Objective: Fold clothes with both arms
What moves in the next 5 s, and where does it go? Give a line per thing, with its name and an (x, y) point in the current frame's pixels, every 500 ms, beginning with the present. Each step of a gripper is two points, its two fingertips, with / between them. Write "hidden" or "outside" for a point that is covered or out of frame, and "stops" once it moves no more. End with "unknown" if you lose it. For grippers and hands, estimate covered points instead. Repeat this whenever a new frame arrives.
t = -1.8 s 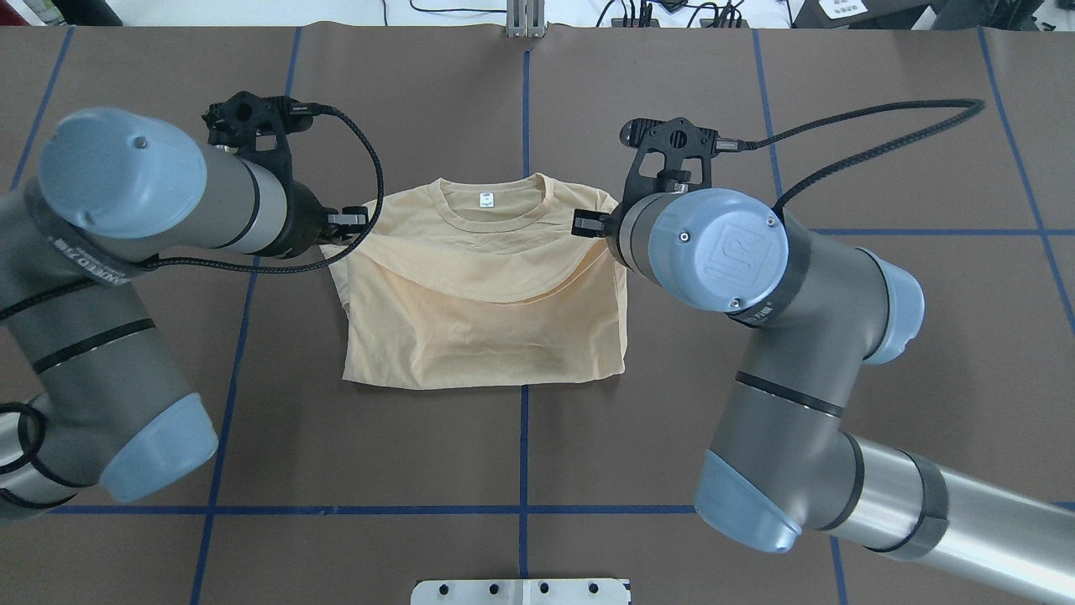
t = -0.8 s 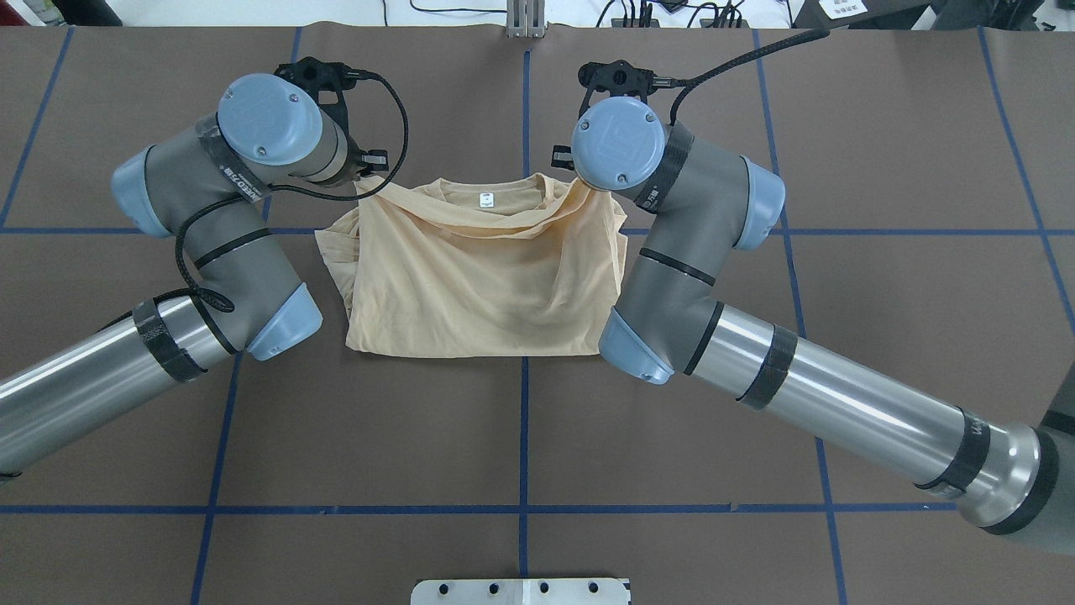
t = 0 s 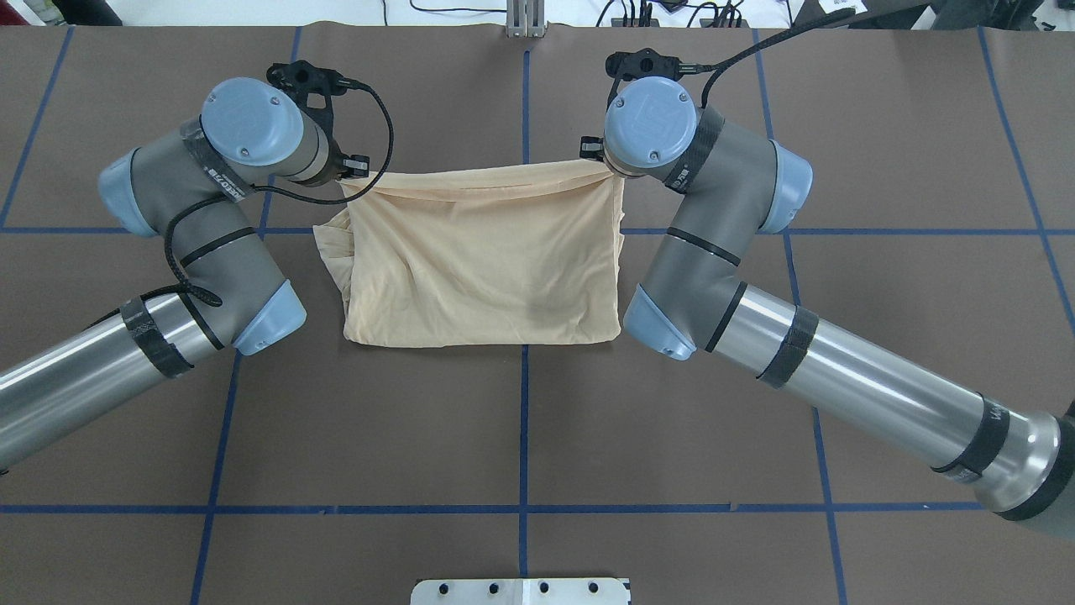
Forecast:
cream T-shirt: (479, 257) (478, 259) (478, 260) (477, 262) (477, 262) (477, 262) (461, 260) (415, 243) (379, 223) (360, 207) (351, 200)
robot's left gripper: (336, 173)/(337, 173) (321, 161)/(341, 165) (276, 170)/(335, 185) (294, 264)/(349, 277) (332, 323)/(381, 333) (357, 331)/(362, 332) (320, 308)/(320, 308) (255, 217)/(255, 217) (255, 121)/(256, 121) (189, 72)/(212, 84) (133, 72)/(183, 101)
robot's right gripper: (623, 159)/(624, 159) (612, 155)/(635, 157) (604, 150)/(664, 153) (620, 159)/(683, 160) (620, 159)/(683, 160) (619, 160)/(682, 161) (613, 169)/(676, 170) (604, 179)/(667, 180) (601, 181)/(664, 181) (569, 182)/(632, 187) (461, 185)/(519, 198)

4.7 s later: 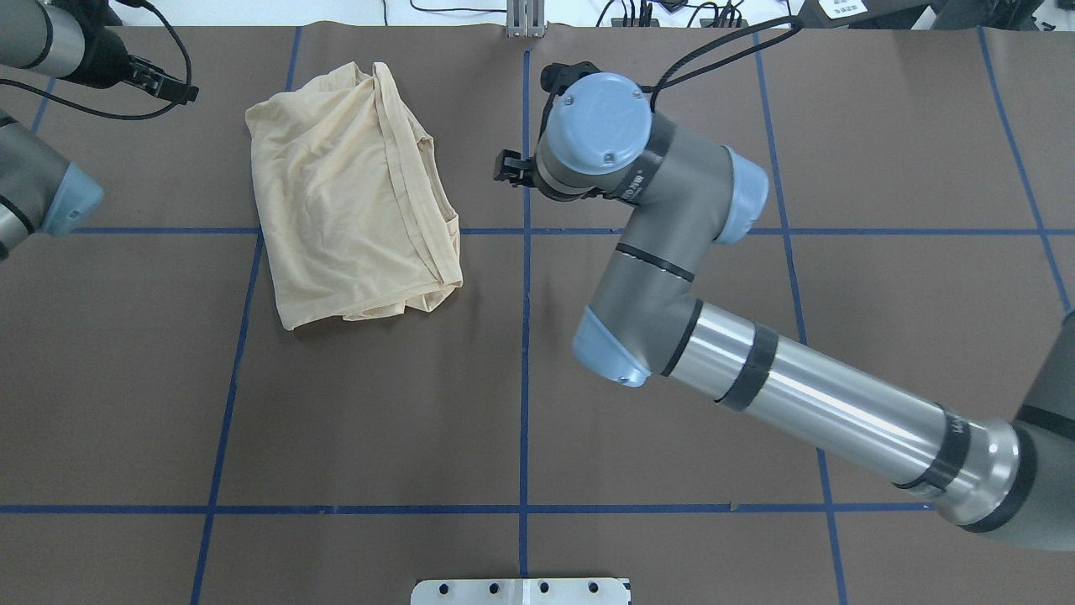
cream T-shirt: (351, 200) (351, 200) (351, 200) (351, 200) (351, 200) (351, 200) (351, 200) (374, 207) (437, 234) (486, 275) (511, 295)
robot's left gripper: (152, 70)/(194, 93) (129, 75)/(180, 104) stops
robot's right gripper: (517, 181)/(579, 191) (438, 193)/(488, 205) (431, 201)/(471, 210) (430, 211)/(468, 219) (433, 222)/(464, 227) (438, 225)/(458, 229) (445, 225)/(445, 225) (464, 219)/(465, 219) (548, 258)/(548, 258) (593, 334)/(593, 334) (596, 364)/(606, 363)

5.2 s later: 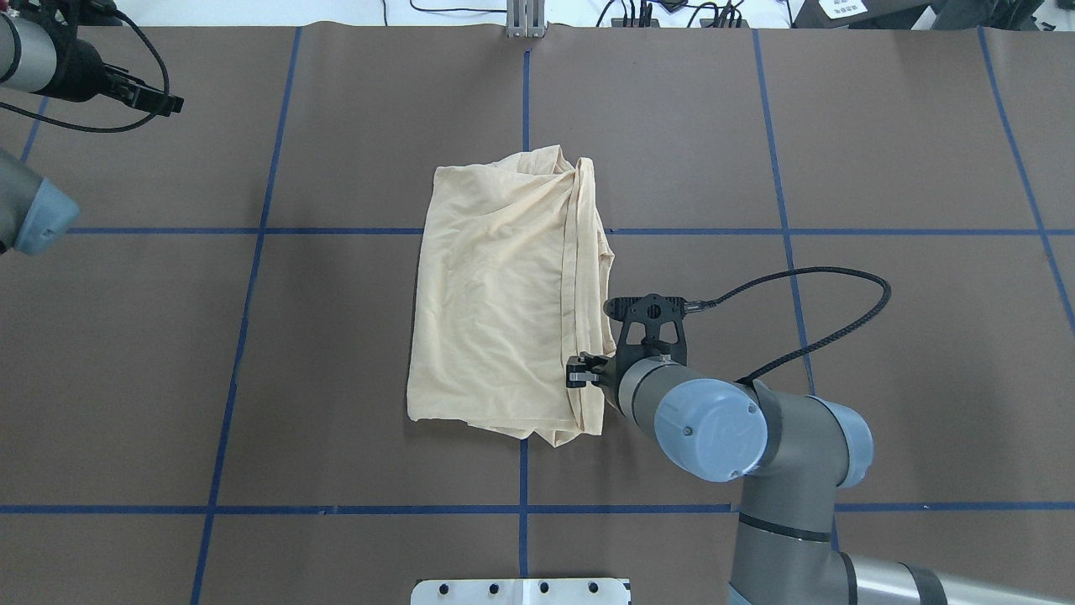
robot's right gripper: (583, 358)/(612, 357) (538, 332)/(603, 329) (555, 346)/(617, 335) (562, 350)/(622, 338) (550, 348)/(609, 336) (561, 354)/(620, 341) (580, 360)/(639, 345) (643, 367)/(704, 349) (621, 358)/(683, 339) (571, 348)/(632, 331) (567, 345)/(626, 328)

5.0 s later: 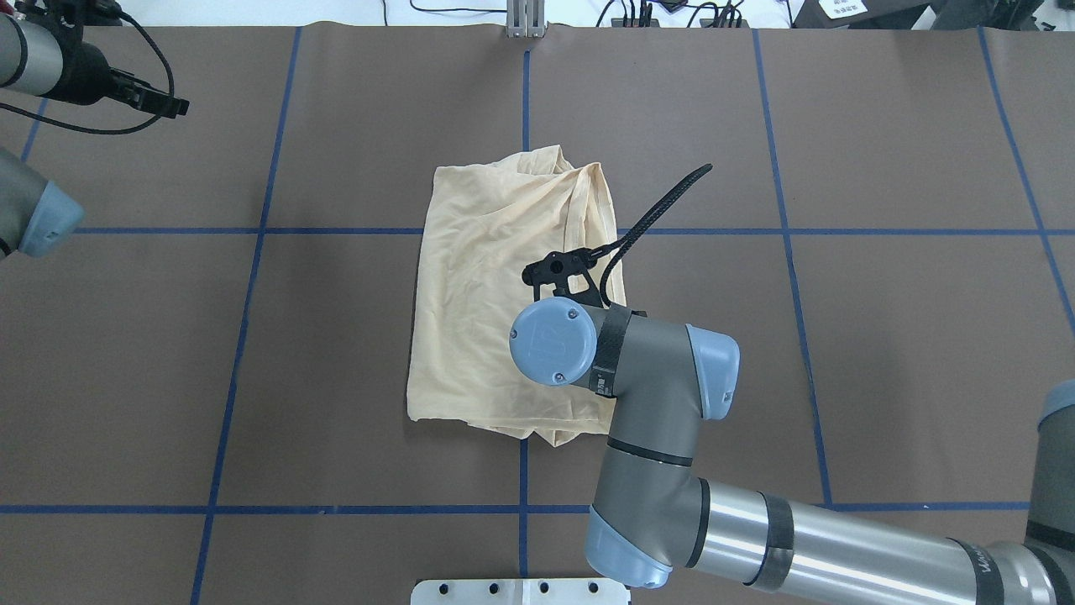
robot's left gripper: (133, 82)/(184, 108) (134, 83)/(186, 109) (136, 84)/(187, 110) (137, 84)/(188, 109) (184, 106)/(236, 120) (272, 223)/(322, 230) (353, 315)/(409, 314) (394, 367)/(453, 367) (396, 381)/(448, 382) (401, 395)/(448, 397) (410, 408)/(450, 409)
robot's right gripper: (567, 345)/(626, 328) (583, 330)/(640, 311) (618, 311)/(674, 290) (657, 317)/(716, 294) (607, 305)/(671, 293) (607, 313)/(673, 308) (609, 319)/(675, 314) stops

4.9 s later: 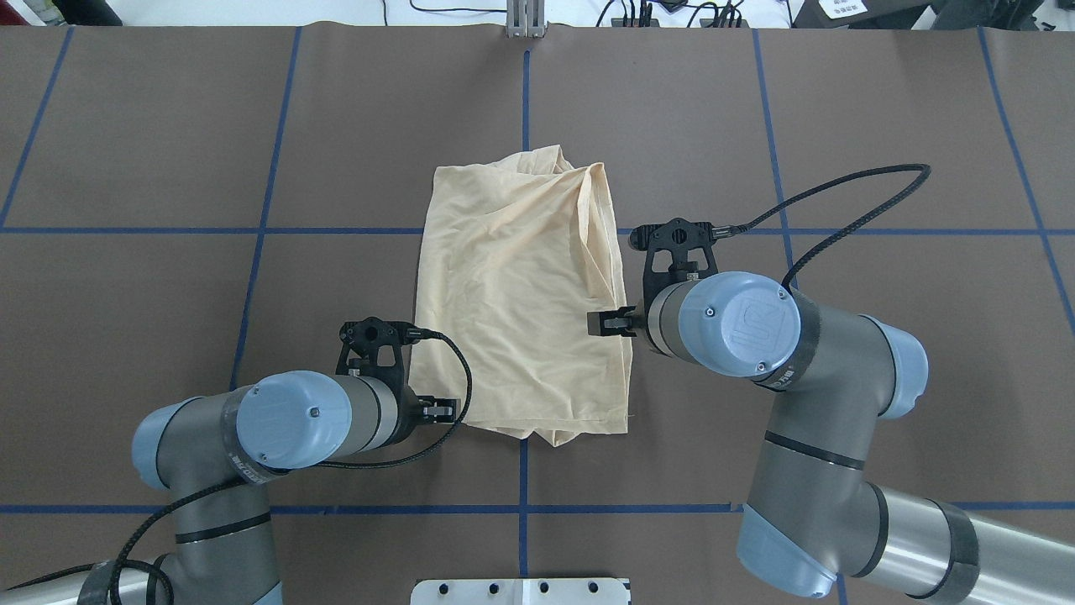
cream T-shirt: (519, 297) (519, 297) (519, 297) (519, 297) (519, 297) (519, 297) (519, 297) (519, 297) (519, 297) (521, 306) (522, 383)
robot's left gripper: (408, 405)/(450, 407) (414, 412)/(450, 412) (428, 413)/(433, 413) (429, 412)/(432, 412) (430, 413)/(433, 412) (431, 413)/(434, 413) (432, 415)/(435, 415) (432, 416)/(435, 416) (432, 416)/(435, 416) (442, 420)/(445, 420) (435, 499)/(439, 499)
robot's right gripper: (607, 321)/(673, 317) (607, 321)/(673, 317) (595, 331)/(661, 329) (563, 376)/(626, 388) (558, 397)/(613, 415) (552, 380)/(602, 396) (559, 377)/(606, 391) (559, 378)/(589, 387) (570, 381)/(572, 381) (573, 382)/(576, 383) (589, 453)/(592, 454)

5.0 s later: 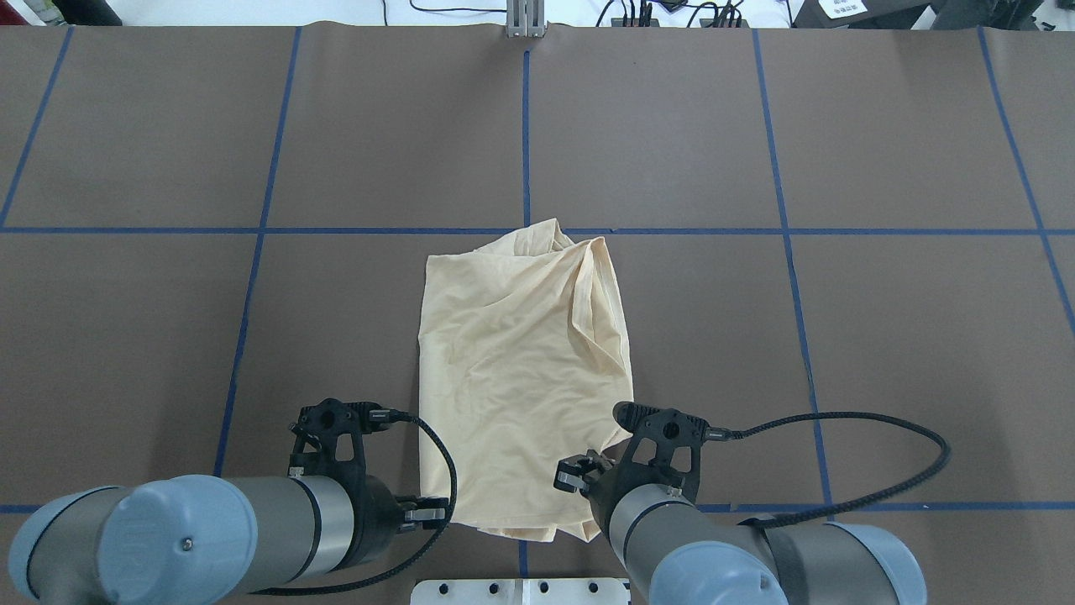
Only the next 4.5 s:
cream T-shirt: (522, 385) (524, 378) (524, 348) (518, 323) (516, 308) (516, 293) stops
robot's left gripper: (435, 501)/(439, 501) (429, 503)/(433, 503) (432, 409)/(436, 408) (419, 320)/(423, 319) (419, 266)/(422, 265) (405, 249)/(413, 249) (360, 225)/(420, 231) (326, 213)/(389, 228) (320, 212)/(383, 228) (318, 208)/(381, 224)
robot's right gripper: (590, 455)/(592, 455) (588, 447)/(591, 448) (574, 364)/(577, 365) (566, 305)/(569, 306) (552, 255)/(554, 256) (557, 224)/(561, 225) (545, 183)/(598, 189) (498, 227)/(552, 230) (507, 280)/(514, 280) (511, 294)/(511, 294)

